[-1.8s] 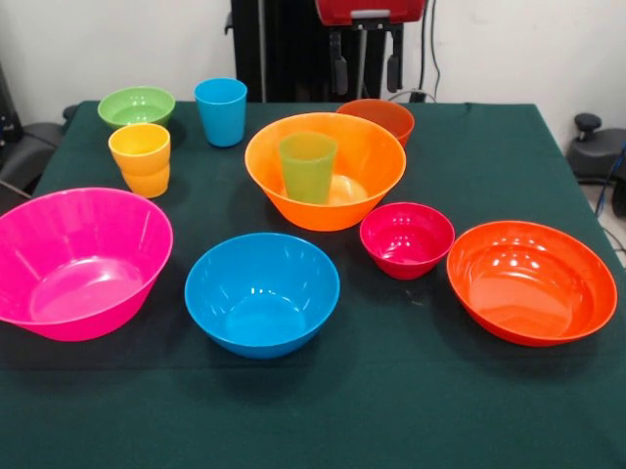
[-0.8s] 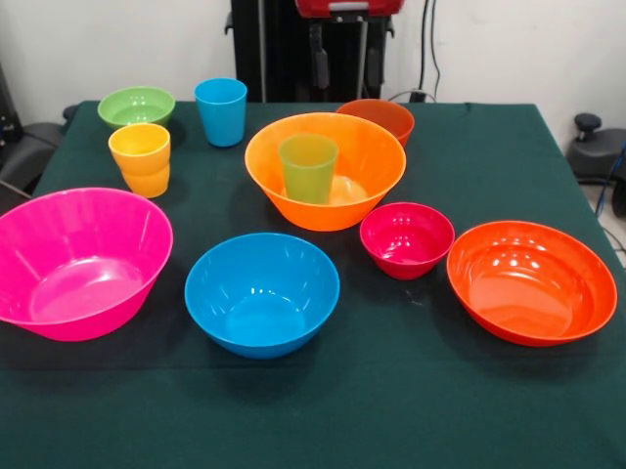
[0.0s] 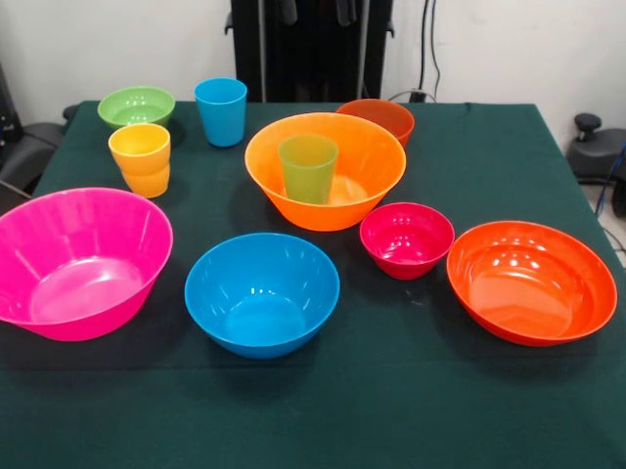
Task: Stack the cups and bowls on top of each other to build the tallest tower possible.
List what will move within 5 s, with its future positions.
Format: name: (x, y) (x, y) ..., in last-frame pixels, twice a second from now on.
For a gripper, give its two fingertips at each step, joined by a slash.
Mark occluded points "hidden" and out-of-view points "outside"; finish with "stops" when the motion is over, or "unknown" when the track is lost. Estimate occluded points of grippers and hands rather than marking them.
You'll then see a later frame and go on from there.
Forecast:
gripper: (342, 22)/(299, 21) (346, 48)/(299, 48) (401, 108)/(352, 111) (456, 191)/(405, 194) (456, 303)/(401, 300) (429, 326)/(374, 321) (388, 298)/(329, 293) (286, 287)/(231, 282) (222, 296)/(174, 293) (250, 264)/(203, 264) (265, 242)/(216, 243)

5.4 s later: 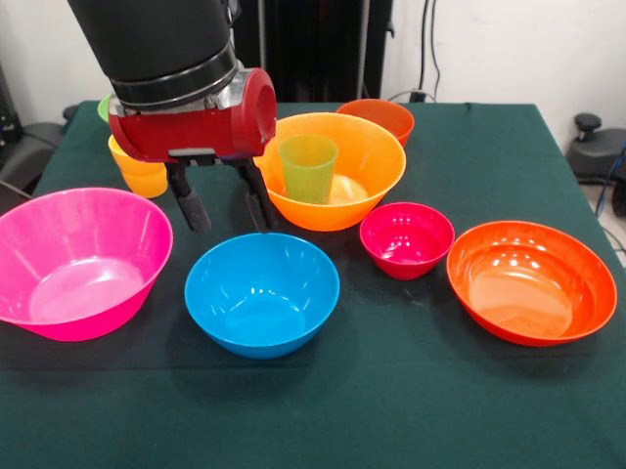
gripper: (258, 231)/(210, 232) (258, 224)/(208, 227) (250, 213)/(199, 220) (209, 191)/(157, 199) (150, 171)/(94, 181) (165, 180)/(109, 190) (182, 194)/(127, 207) (188, 221)/(134, 233) (203, 261)/(151, 273) (223, 293)/(174, 304) (244, 287)/(196, 299)

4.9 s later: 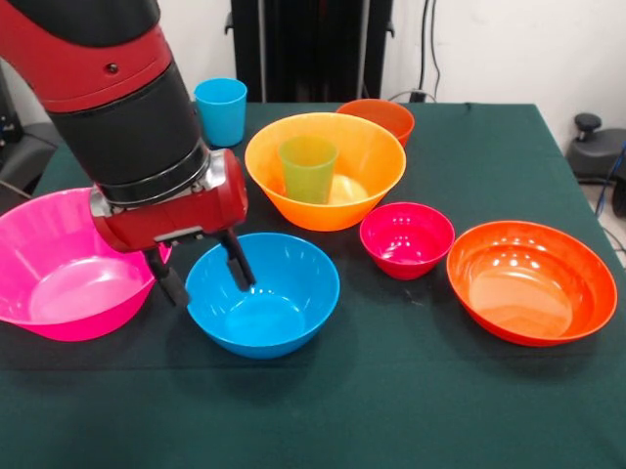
gripper: (241, 291)/(193, 304) (236, 237)/(188, 250) (175, 198)/(129, 209) (149, 214)/(104, 224) (187, 237)/(144, 247) (207, 238)/(164, 249) (236, 254)/(195, 266) (258, 264)/(220, 276) (220, 229)/(182, 241) (171, 213)/(134, 225) (162, 227)/(127, 238)

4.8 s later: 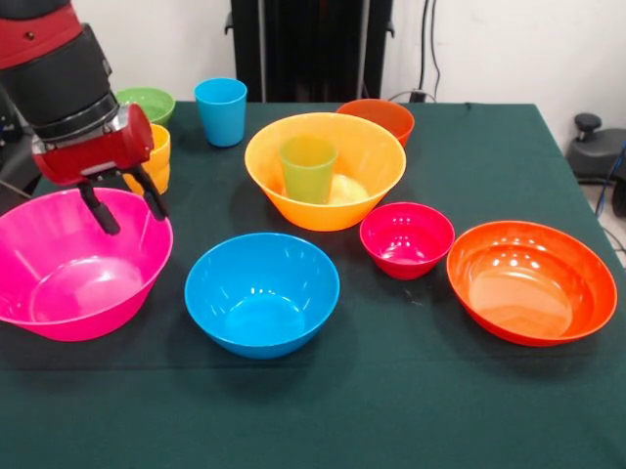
large pink bowl: (80, 263) (80, 263) (85, 258) (103, 240) (109, 234) (103, 236) stops
gripper: (161, 221)/(125, 231) (182, 233)/(148, 243) (209, 226)/(176, 238) (229, 238)/(196, 251) (222, 244)/(209, 249) (215, 242)/(203, 247) (226, 236)/(191, 249) (209, 238)/(201, 240) (204, 236)/(204, 236) (226, 239)/(226, 239) (257, 235)/(221, 248)

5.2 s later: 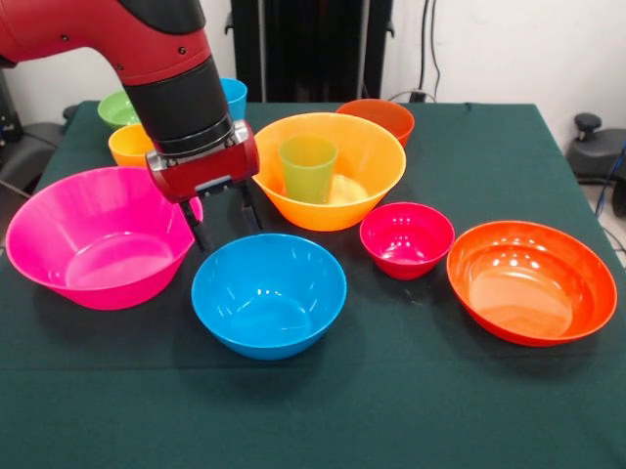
large pink bowl: (104, 237) (104, 237) (104, 237) (104, 237) (104, 237) (104, 237) (104, 237) (104, 237) (114, 230) (120, 235) (124, 234)
blue bowl: (269, 296) (269, 296) (269, 296) (269, 296) (269, 296) (269, 296) (269, 296) (269, 296) (269, 296) (305, 287) (319, 300)
gripper: (257, 235)/(220, 248) (246, 226)/(209, 240) (229, 165)/(189, 179) (253, 174)/(213, 189) (276, 191)/(239, 206) (241, 190)/(205, 204) (216, 203)/(180, 217) (231, 226)/(196, 240) (250, 238)/(216, 253) (234, 251)/(234, 251) (237, 253)/(237, 253)

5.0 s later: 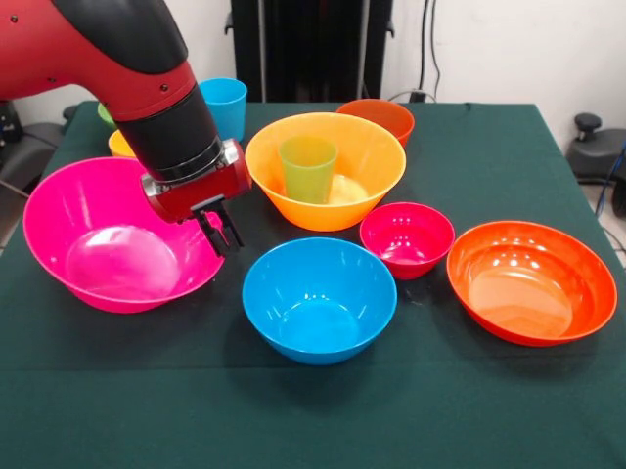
large pink bowl: (124, 234) (111, 232) (119, 233) stops
gripper: (237, 253)/(237, 253) (232, 246)/(219, 251) (215, 180)/(175, 195) (210, 121)/(165, 136) (285, 149)/(242, 165) (319, 159)/(282, 176) (305, 162)/(270, 179) (290, 149)/(255, 166) (233, 67)/(194, 83) (274, 77)/(234, 94) (304, 105)/(267, 124)

